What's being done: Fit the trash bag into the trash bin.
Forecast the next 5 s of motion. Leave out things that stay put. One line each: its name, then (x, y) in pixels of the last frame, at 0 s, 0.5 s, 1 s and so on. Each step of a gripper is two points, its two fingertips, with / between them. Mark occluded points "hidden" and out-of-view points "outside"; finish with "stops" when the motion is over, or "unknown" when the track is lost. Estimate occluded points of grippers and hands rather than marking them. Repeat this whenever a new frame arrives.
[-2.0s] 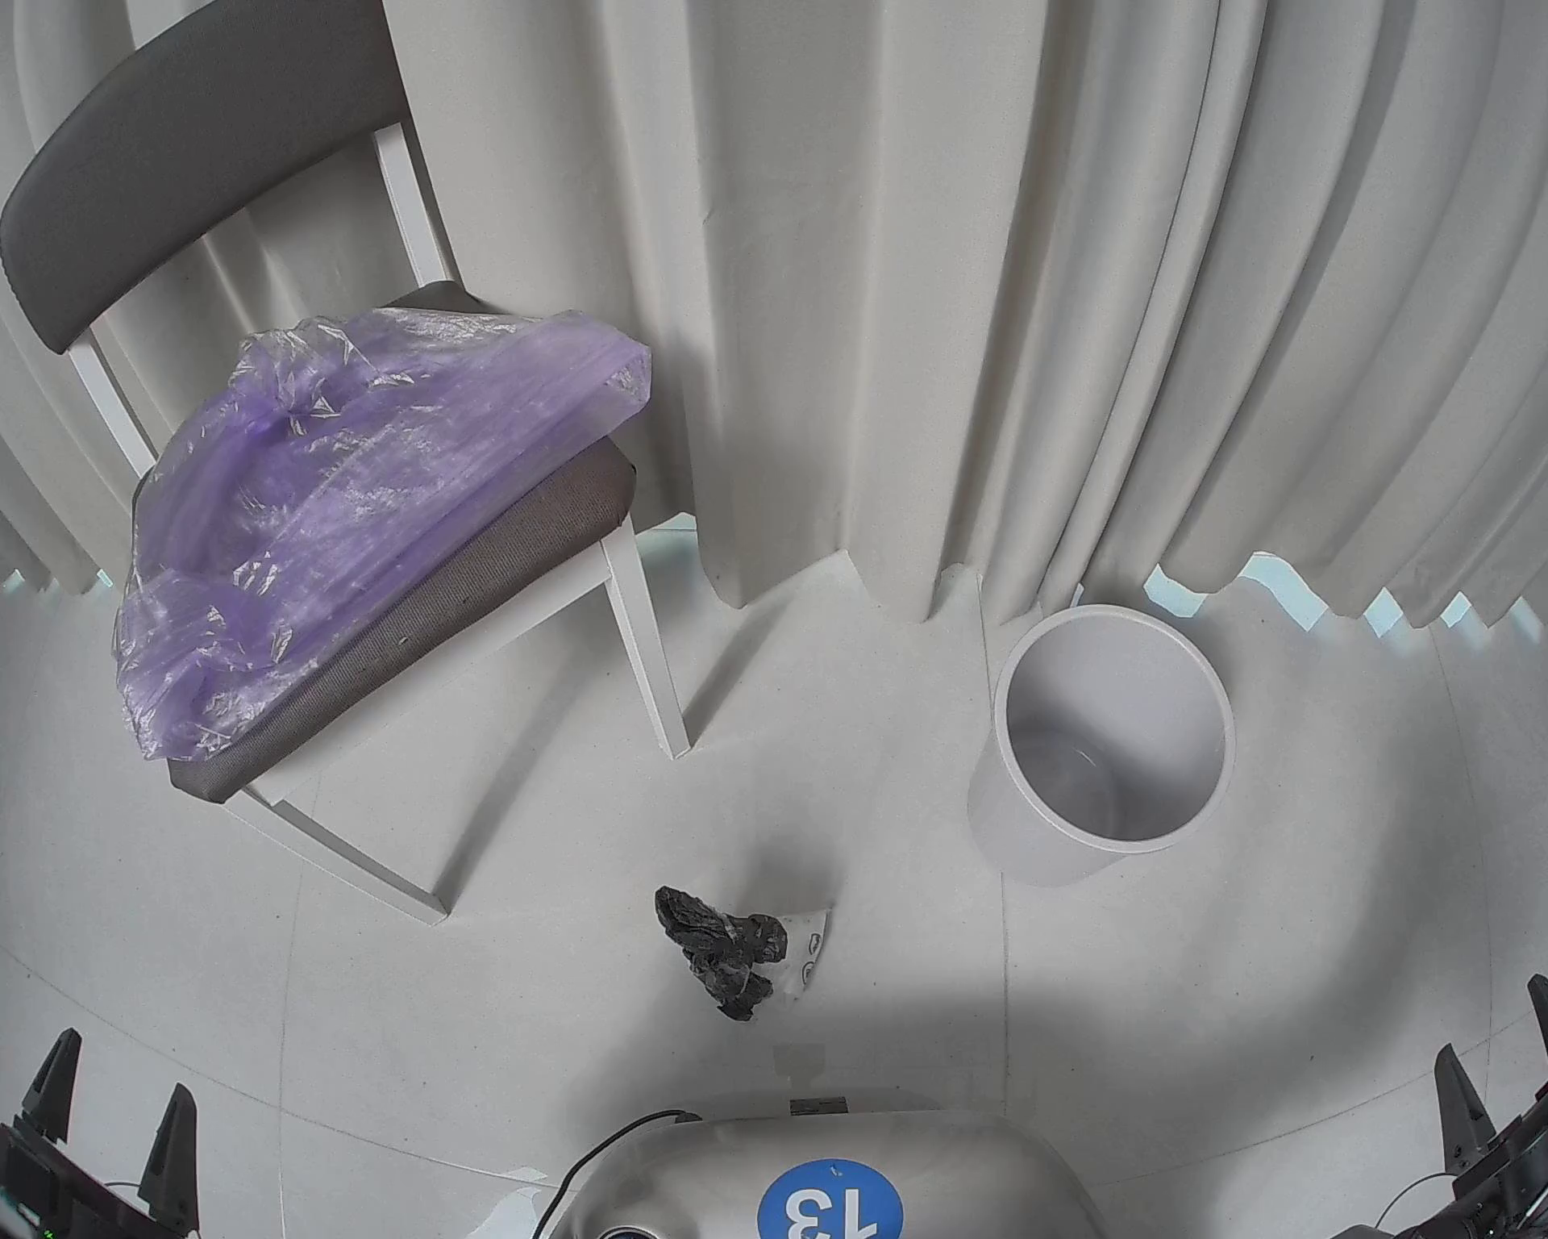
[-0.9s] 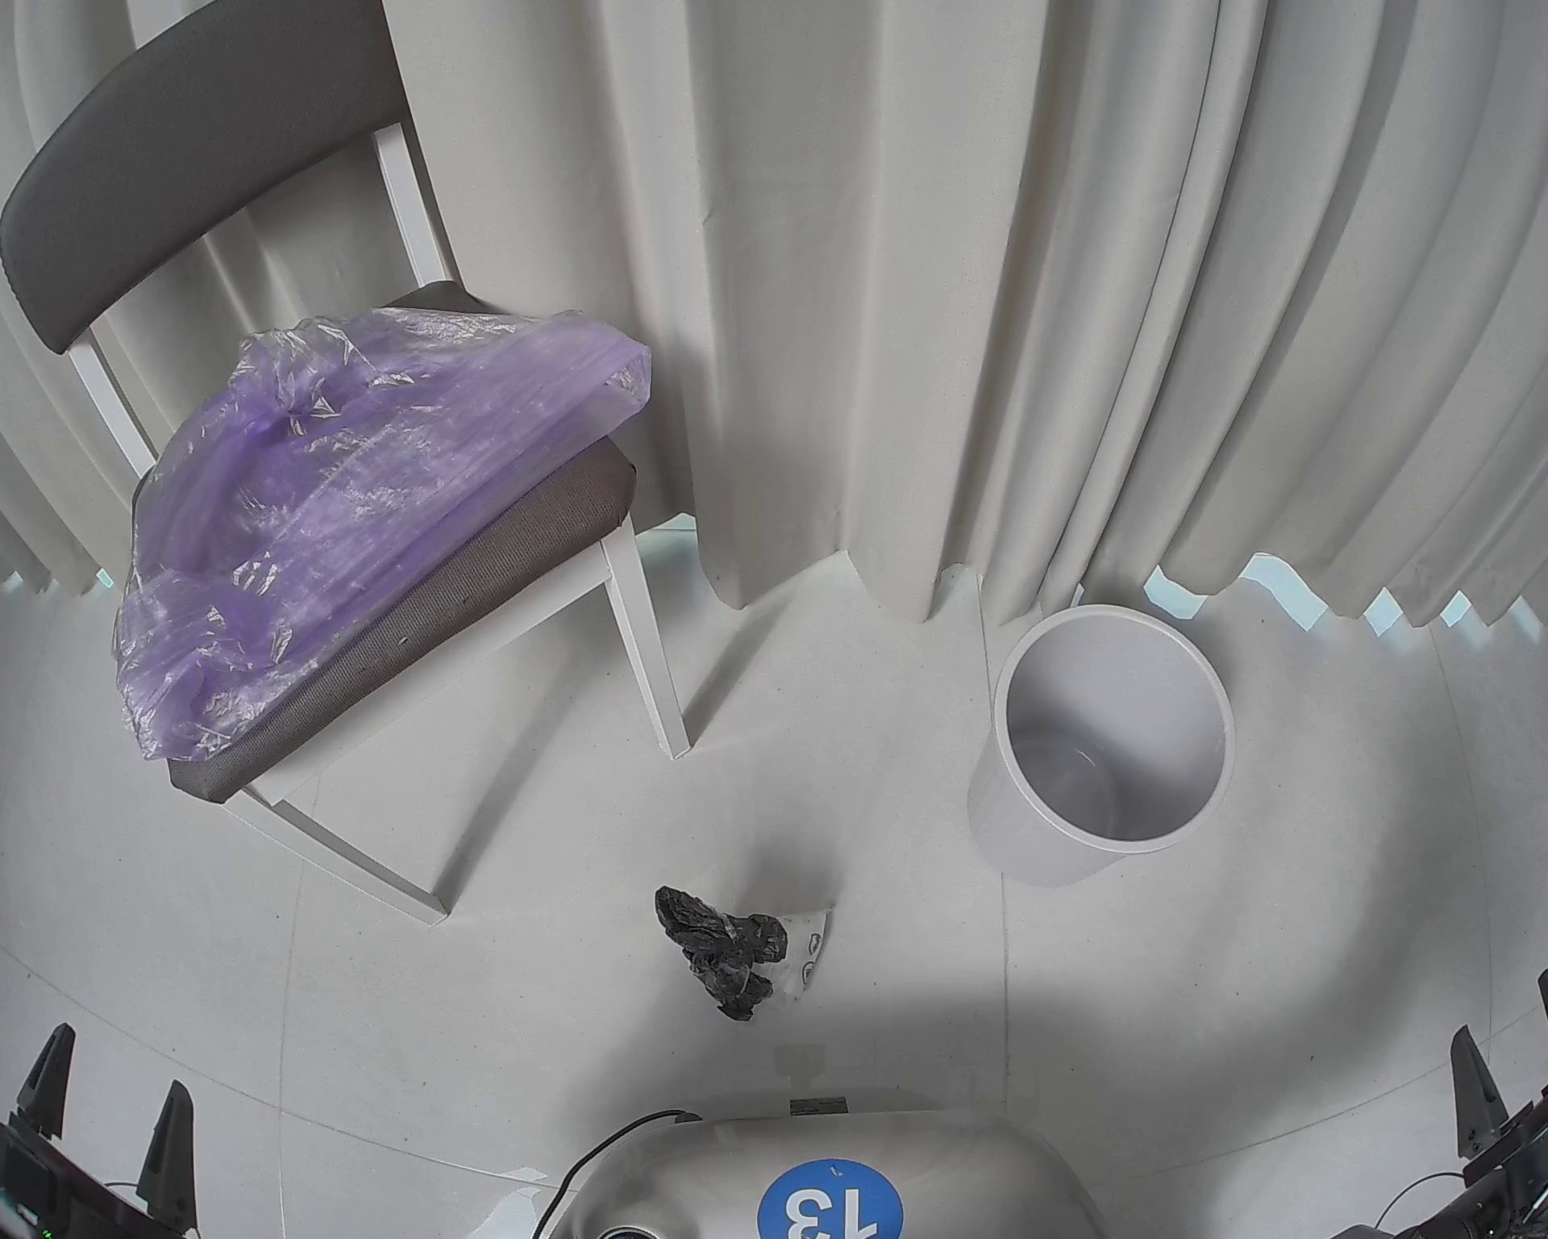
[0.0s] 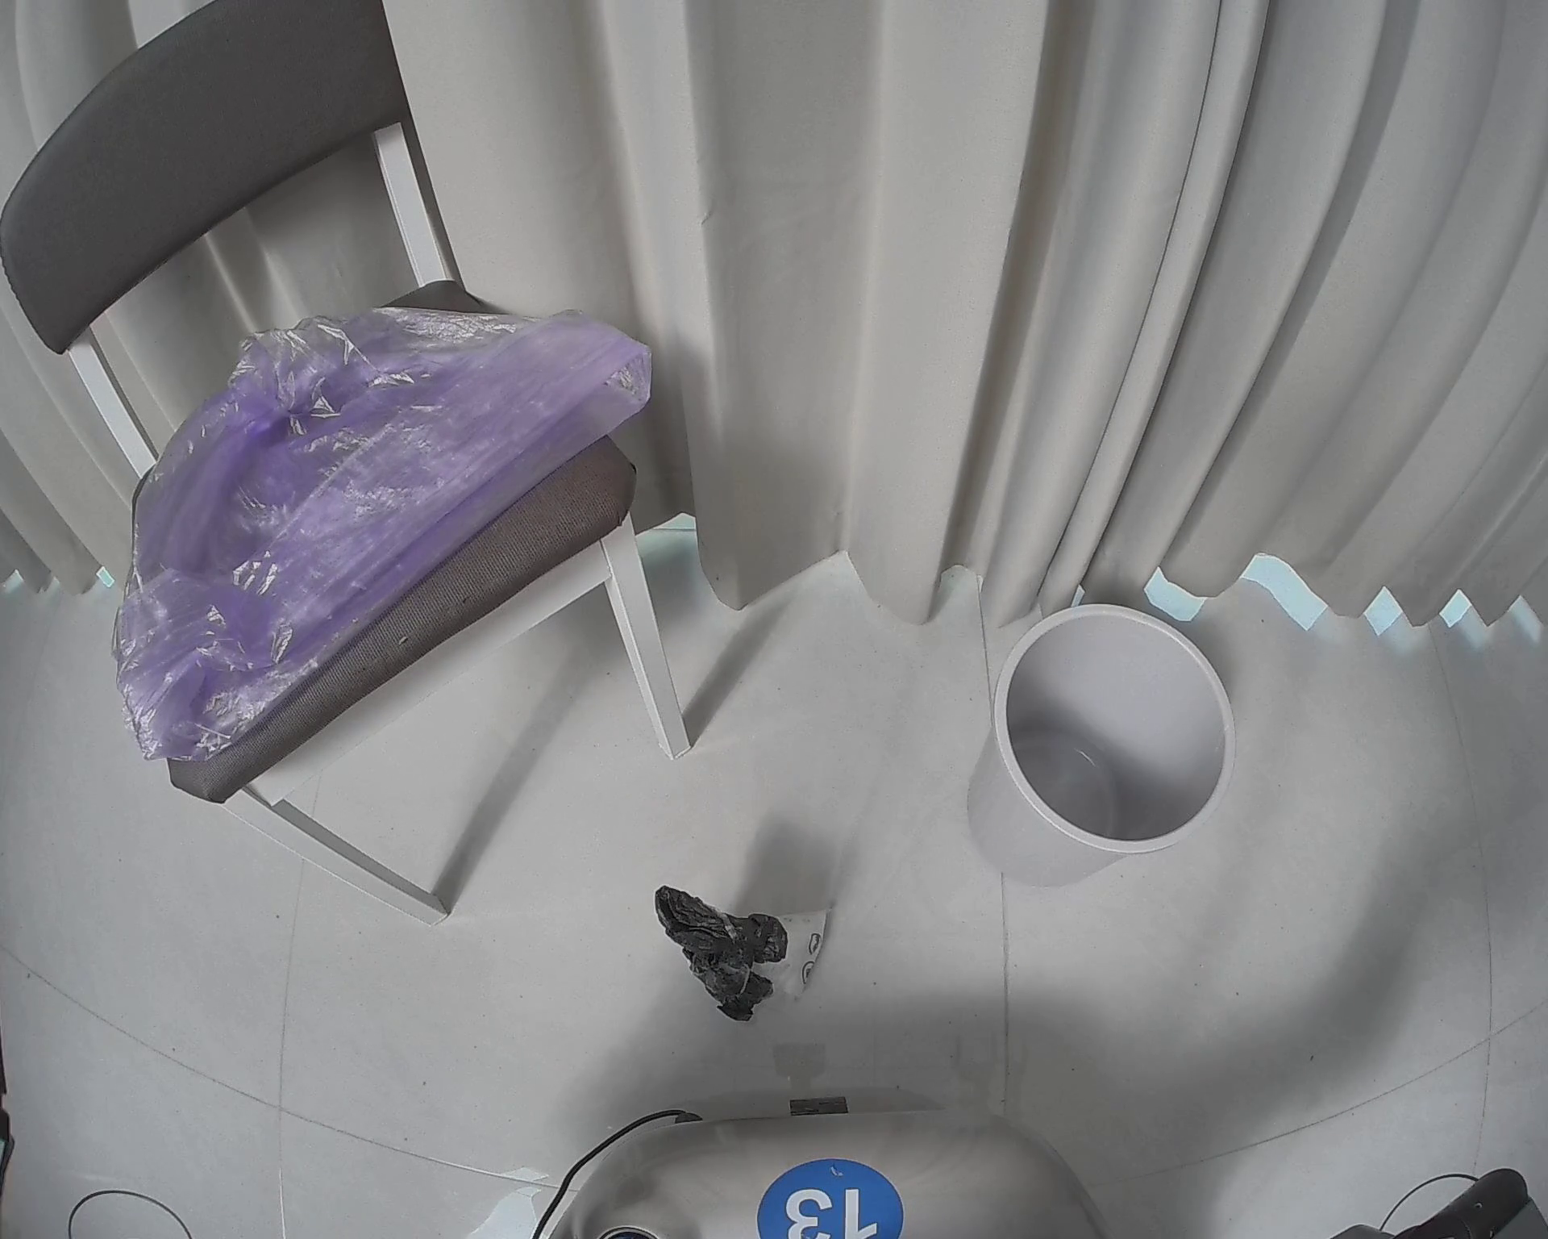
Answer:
robot's left gripper: outside/(9, 898) outside/(114, 859) (26, 721)/(137, 817) (84, 653)/(190, 736) (92, 611)/(198, 677) (44, 581)/(155, 635) (39, 594)/(151, 647) (32, 612)/(143, 662) (45, 629)/(134, 669) (100, 674)/(105, 676) (97, 665)/(103, 668)
robot's right gripper: outside (1494, 663)/outside (1468, 672)/(1514, 700) (1520, 687)/(1546, 734) (1539, 694)/outside (1530, 719)/outside (1521, 745)/(1540, 776) (1517, 750)/(1536, 778) (1515, 753)/(1535, 780) (1516, 751)/(1534, 775) (1491, 646)/(1528, 676)

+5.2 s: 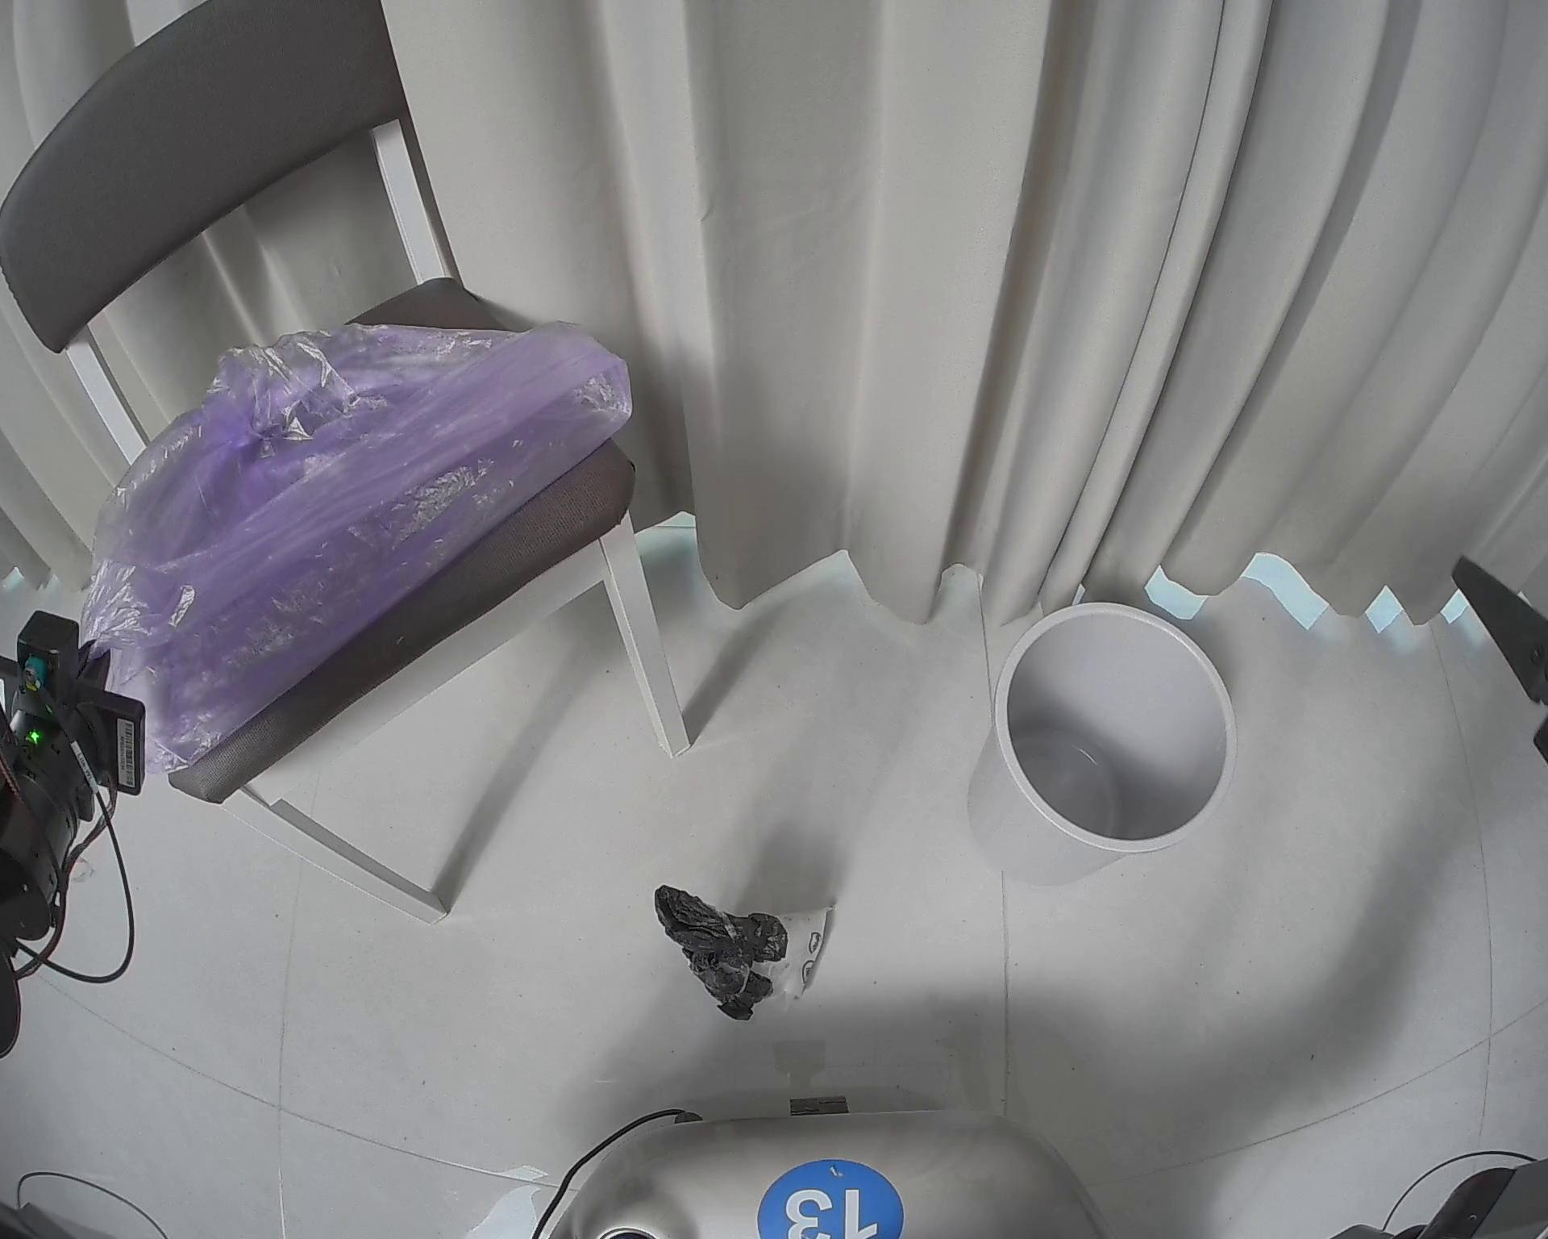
purple plastic trash bag: (326, 506) (350, 490) (392, 438) (438, 381) (496, 369) (576, 482) (530, 511) (480, 510) (464, 503) (480, 491) (519, 474)
robot's left gripper: (105, 652)/(110, 654) (140, 567)/(145, 568) (231, 377)/(238, 377) (323, 172)/(331, 169) (381, 57)/(389, 52) (372, 95)/(381, 91) (359, 84)/(368, 80) (365, 75)/(373, 71) stops
robot's right gripper: (1455, 542)/(1507, 595) (1167, 482)/(1279, 524) (1001, 696)/(1143, 677) (960, 768)/(1104, 726) (943, 781)/(1089, 737) (870, 868)/(1025, 803) (757, 928)/(928, 851) (606, 878)/(790, 822) (514, 913)/(701, 854) (606, 762)/(786, 746) (758, 669)/(930, 672)

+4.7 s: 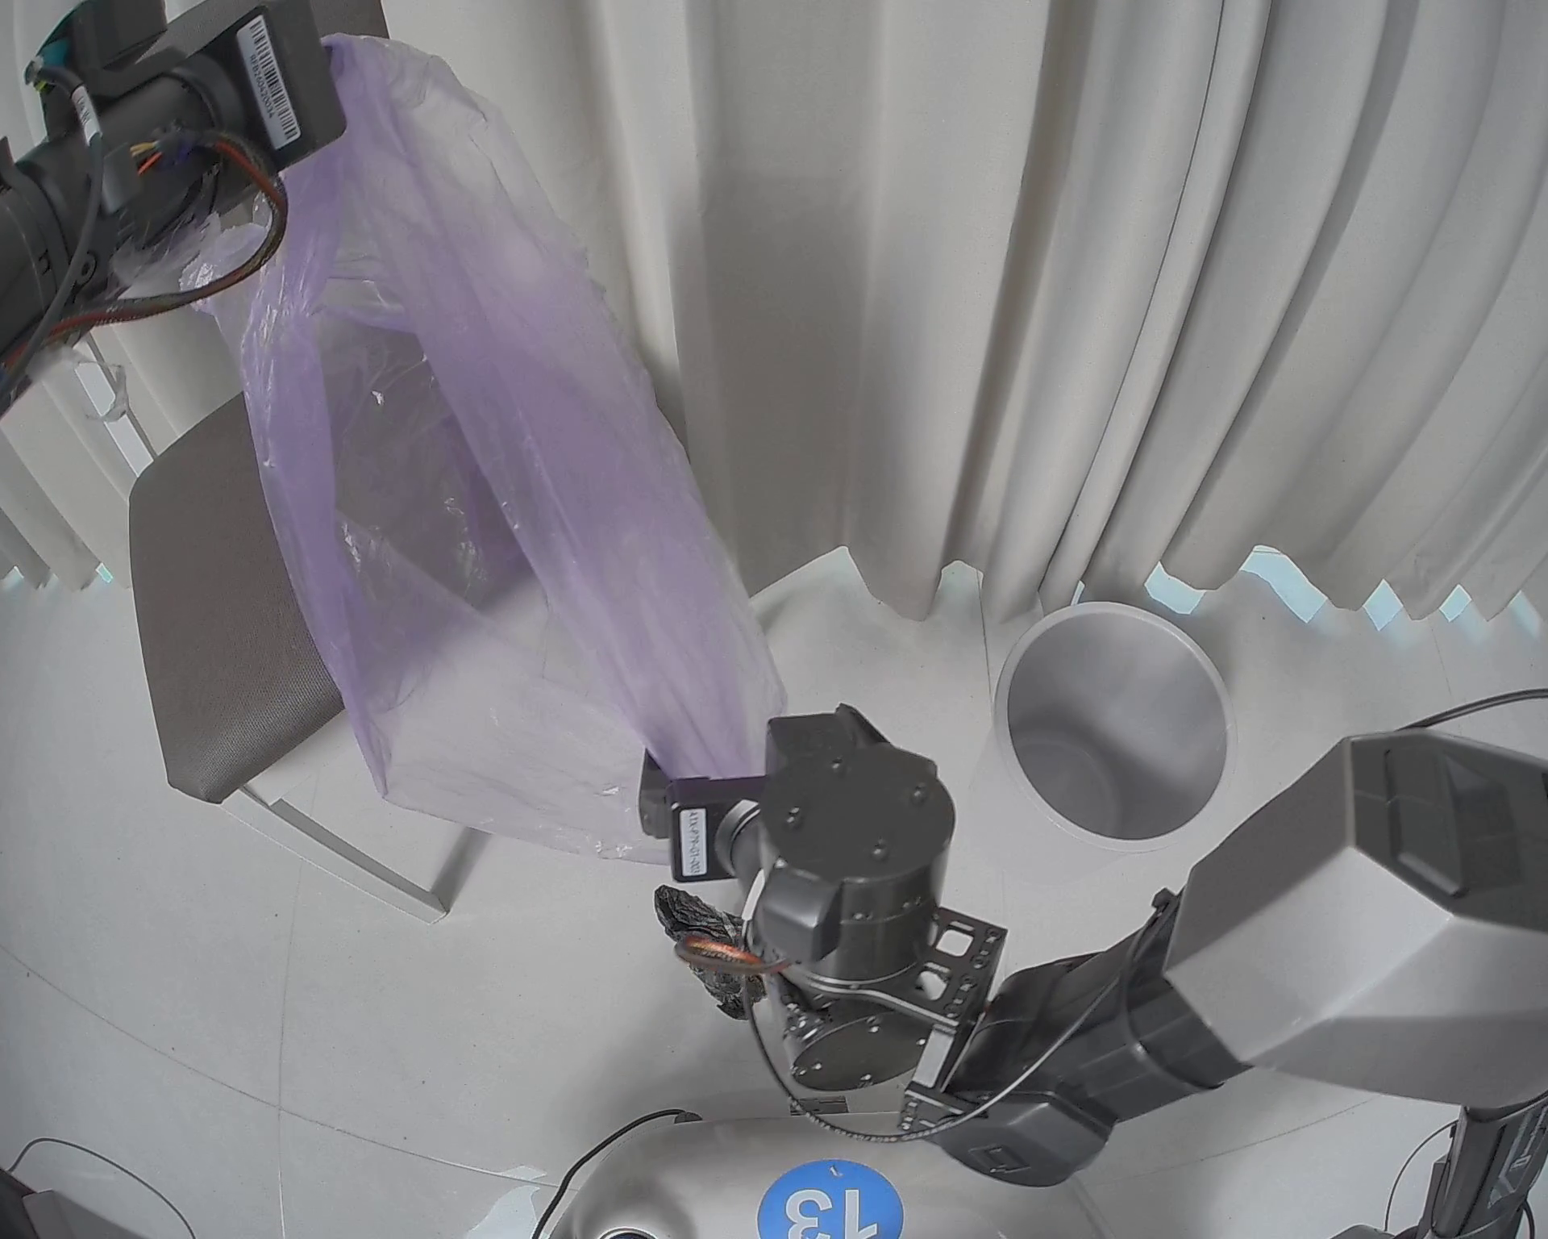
purple plastic trash bag: (491, 484) (537, 467) (532, 455) (515, 450) (506, 450) (549, 460) (619, 557) (780, 707) (899, 751) (991, 725) (1035, 707)
robot's left gripper: (355, 68)/(364, 64) (352, 66)/(361, 61) (349, 57)/(357, 52) (352, 50)/(361, 46) (349, 51)/(357, 46) (347, 98)/(355, 94) (379, 332)/(387, 331) (468, 528)/(476, 531) (793, 512)/(803, 516) (1079, 490)/(1088, 492) (1051, 492)/(1059, 492)
robot's right gripper: (676, 711)/(851, 705) (789, 675)/(961, 680) (813, 694)/(977, 701) (767, 709)/(926, 717) (751, 716)/(907, 723) (827, 718)/(835, 718) (956, 710)/(964, 710) (1166, 801)/(1173, 799) (1226, 736)/(1232, 732) (1141, 697)/(1147, 694) (1153, 666)/(1158, 665)

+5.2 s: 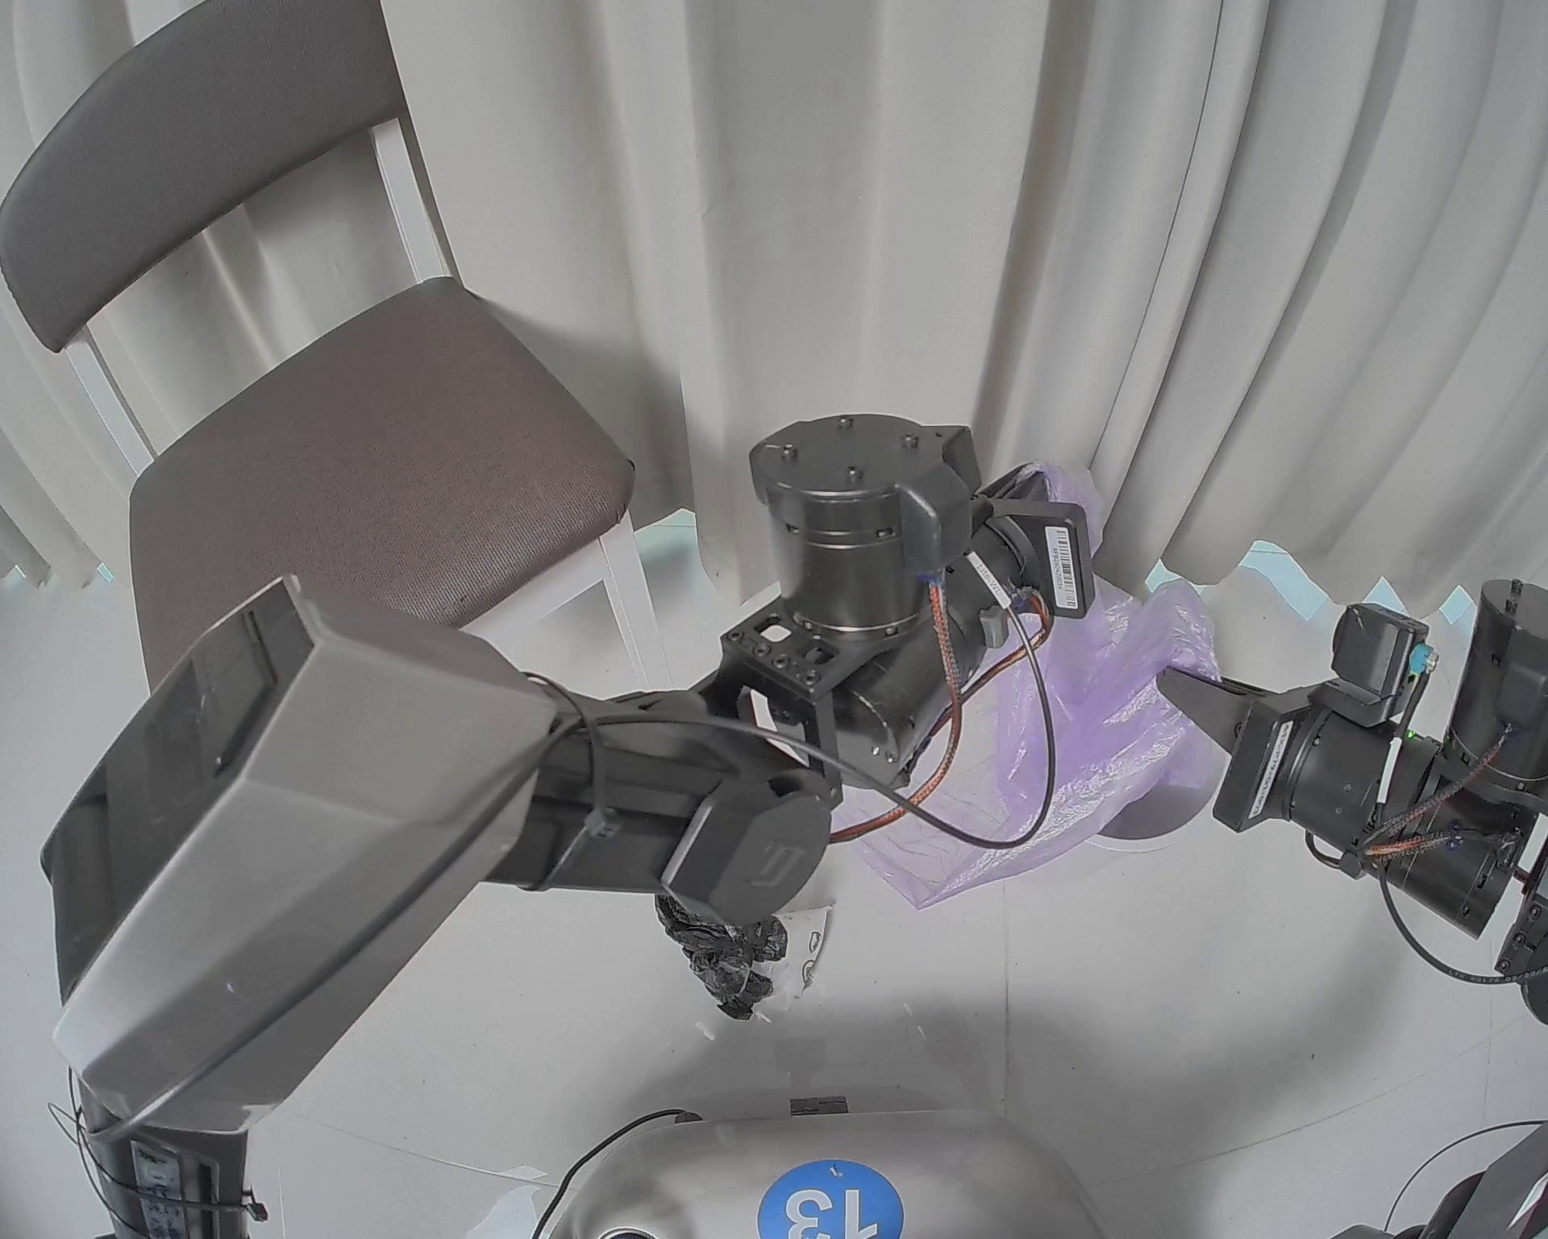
purple plastic trash bag: (1040, 702) (1068, 686) (1103, 698) (1120, 682) (1107, 679) (1091, 684) (1098, 685) (1106, 700) (1101, 735) (1091, 771) (1084, 775)
robot's left gripper: (1039, 483)/(1046, 484) (1060, 474)/(1067, 474) (1116, 504)/(1123, 505) (1132, 432)/(1139, 433) (1073, 399)/(1080, 399) (1074, 384)/(1082, 384) (1071, 422)/(1078, 423) (1079, 466)/(1086, 466) (1071, 506)/(1078, 506) (1077, 547)/(1083, 548) (1075, 567)/(1082, 568)
robot's right gripper: (1171, 675)/(1176, 675) (1208, 656)/(1213, 656) (1262, 655)/(1266, 654) (1271, 683)/(1275, 682) (1264, 696)/(1267, 694) (1262, 701)/(1266, 699) (1261, 706)/(1264, 704) (1271, 712)/(1275, 711) (1254, 748)/(1258, 746) (1233, 789)/(1236, 786) (1214, 811)/(1218, 809)

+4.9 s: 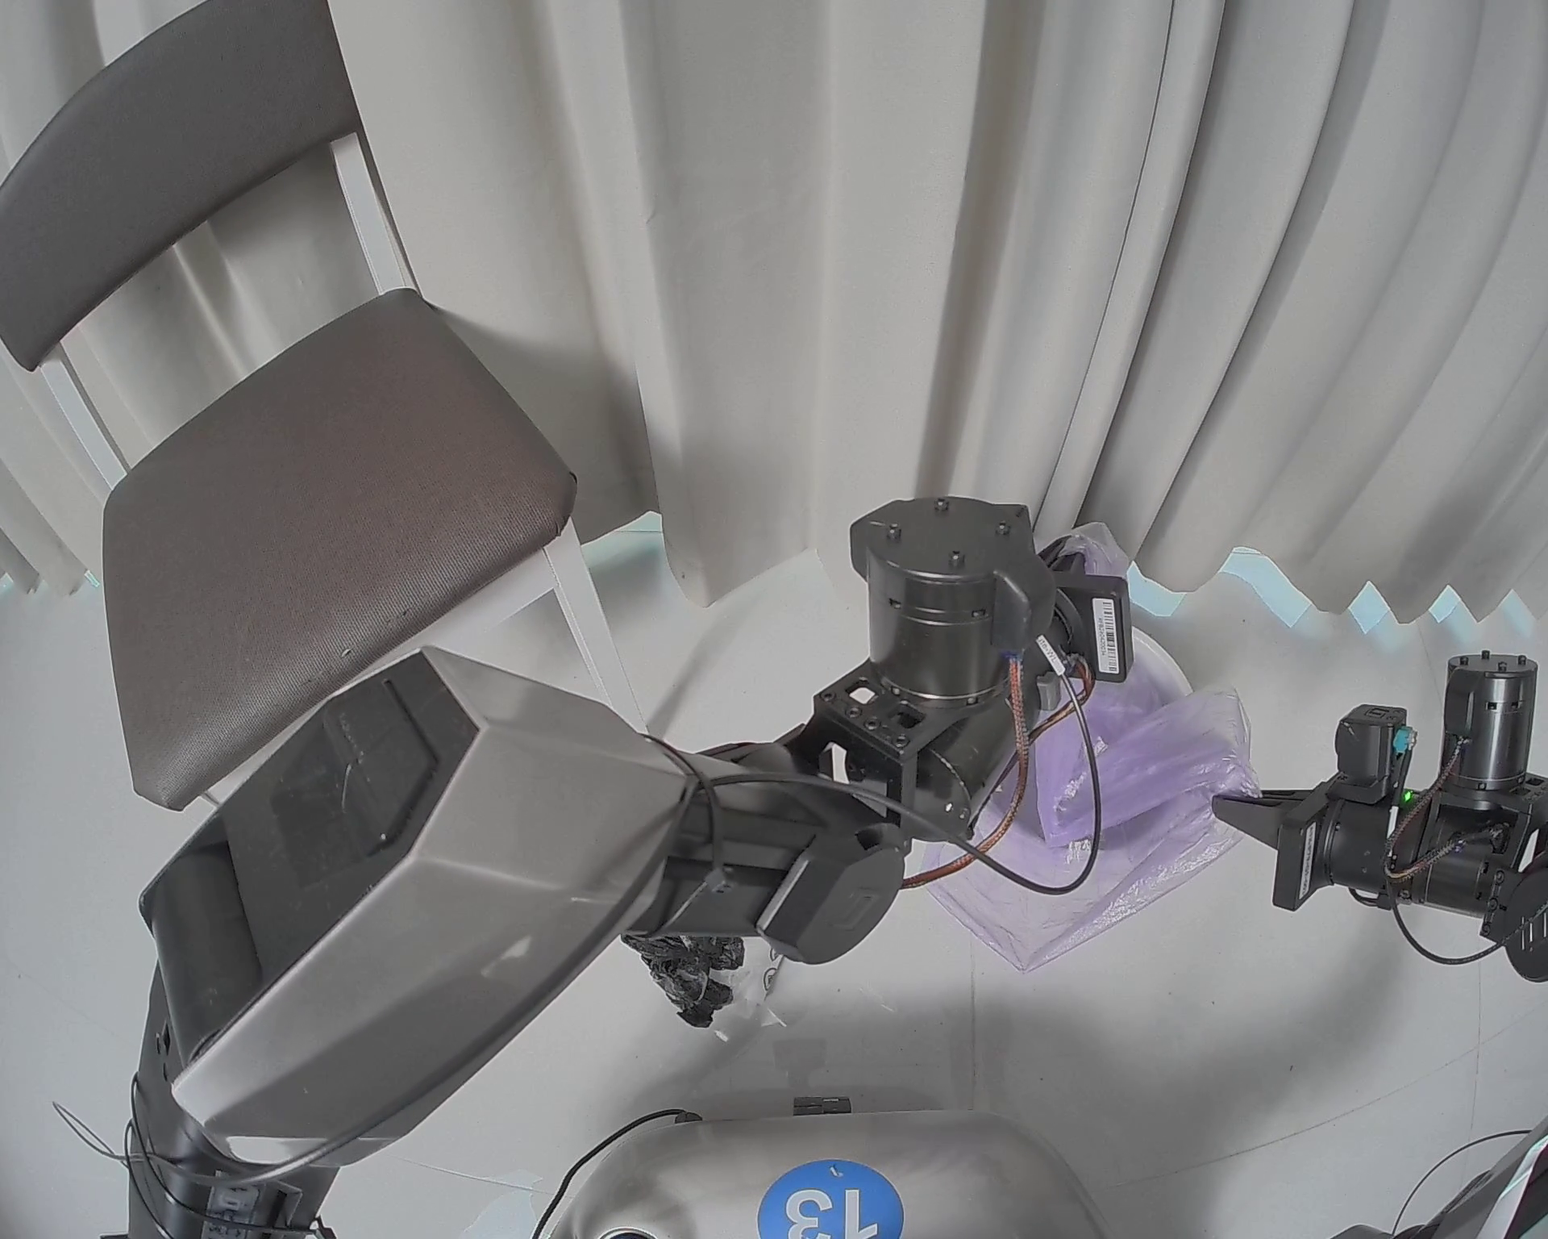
purple plastic trash bag: (1081, 777) (1097, 767) (1104, 763) (1104, 765) (1102, 768) (1100, 772) (1108, 774) (1115, 777) (1134, 806) (1140, 830) (1126, 818)
robot's left gripper: (1076, 560)/(1083, 561) (1083, 537)/(1089, 538) (1063, 551)/(1069, 552) (1035, 566)/(1041, 566) (1021, 517)/(1027, 517) (988, 581)/(994, 584) (988, 545)/(995, 547) (1014, 535)/(1020, 537) (1071, 580)/(1077, 581) (1103, 664)/(1108, 665) (1008, 646)/(1013, 647)
robot's right gripper: (1216, 808)/(1220, 805) (1218, 790)/(1222, 788) (1254, 756)/(1258, 755) (1286, 744)/(1289, 744) (1291, 743)/(1294, 742) (1280, 747)/(1284, 747) (1275, 753)/(1278, 752) (1294, 759)/(1298, 758) (1304, 795)/(1307, 793) (1314, 816)/(1318, 814) (1302, 794)/(1306, 793)

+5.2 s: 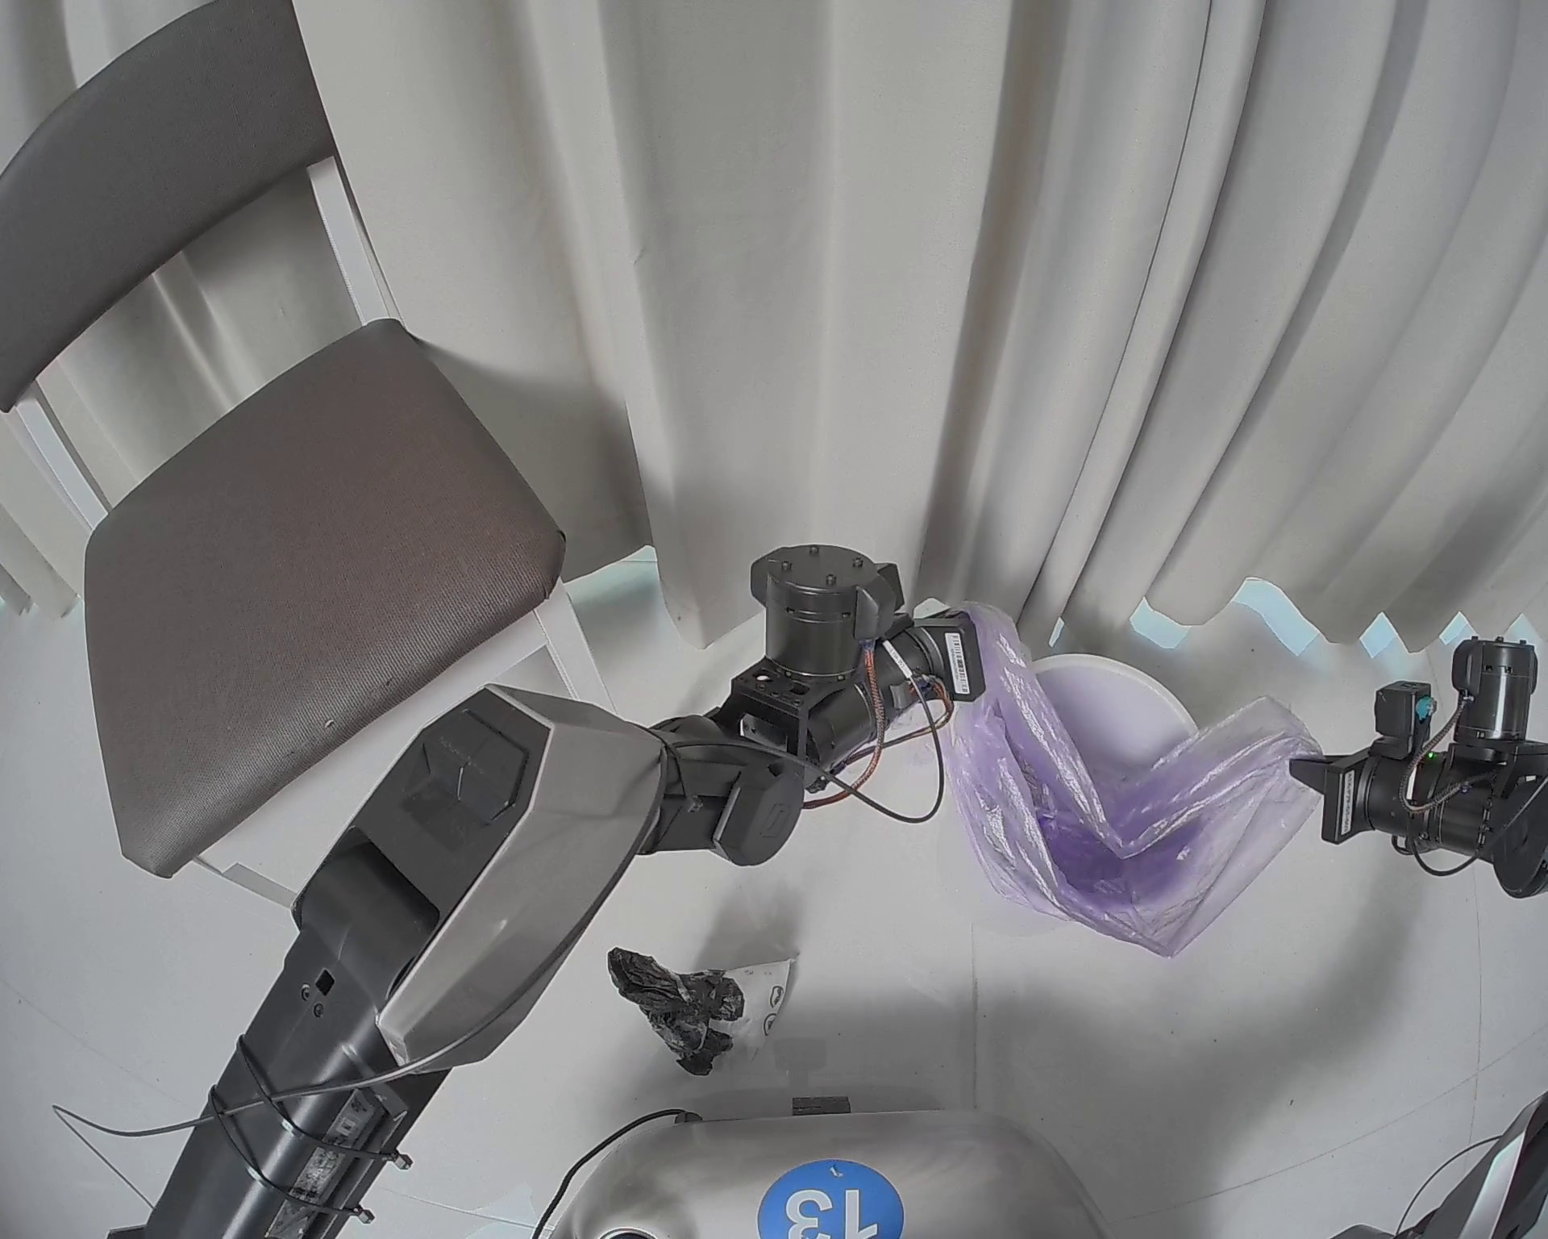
purple plastic trash bag: (1118, 806) (1116, 794) (1121, 825) (1116, 829) (1104, 825) (1092, 856) (1089, 859) (1090, 835) (1091, 811) (1073, 843) (1072, 854)
robot's left gripper: (969, 617)/(974, 617) (964, 591)/(969, 591) (939, 646)/(944, 646) (934, 659)/(939, 659) (929, 670)/(935, 670) (922, 755)/(929, 756) (901, 804)/(907, 805) (920, 670)/(925, 670) (897, 682)/(902, 682) (837, 800)/(842, 801) (863, 730)/(868, 730)
robot's right gripper: (1296, 757)/(1300, 756) (1291, 778)/(1295, 776) (1355, 849)/(1358, 846) (1334, 845)/(1337, 842) (1282, 805)/(1286, 803) (1303, 860)/(1307, 857) (1315, 875)/(1319, 872) (1295, 794)/(1299, 792) (1268, 815)/(1272, 814) (1301, 857)/(1305, 855) (1302, 825)/(1306, 823)

